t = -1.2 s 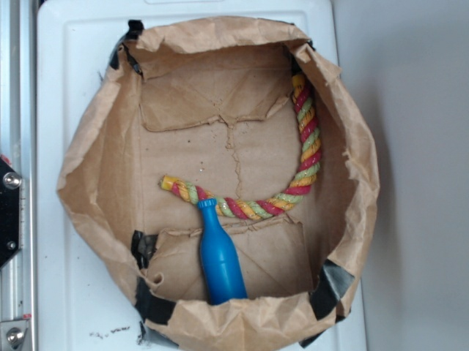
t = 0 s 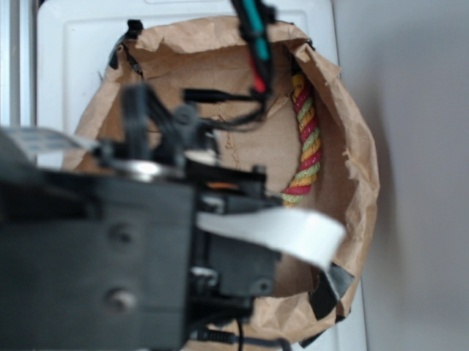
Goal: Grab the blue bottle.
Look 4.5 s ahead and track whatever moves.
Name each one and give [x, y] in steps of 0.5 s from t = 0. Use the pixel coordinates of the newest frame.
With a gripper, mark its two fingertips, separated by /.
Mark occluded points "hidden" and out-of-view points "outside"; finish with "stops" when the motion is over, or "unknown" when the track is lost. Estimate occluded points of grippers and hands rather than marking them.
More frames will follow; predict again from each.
blue plastic bottle: hidden [221, 260] [221, 260] [221, 260] [221, 260] [221, 260] [221, 260] hidden [250, 216] [292, 143]
black robot gripper: [198, 245]/[205, 186] [183, 213]/[231, 183] [186, 213]/[243, 191] [194, 219]/[250, 199] [202, 219]/[256, 201] [183, 256]/[239, 238] [200, 258]/[245, 245] [208, 254]/[242, 244] [231, 221]/[256, 201] [271, 156]/[283, 124]

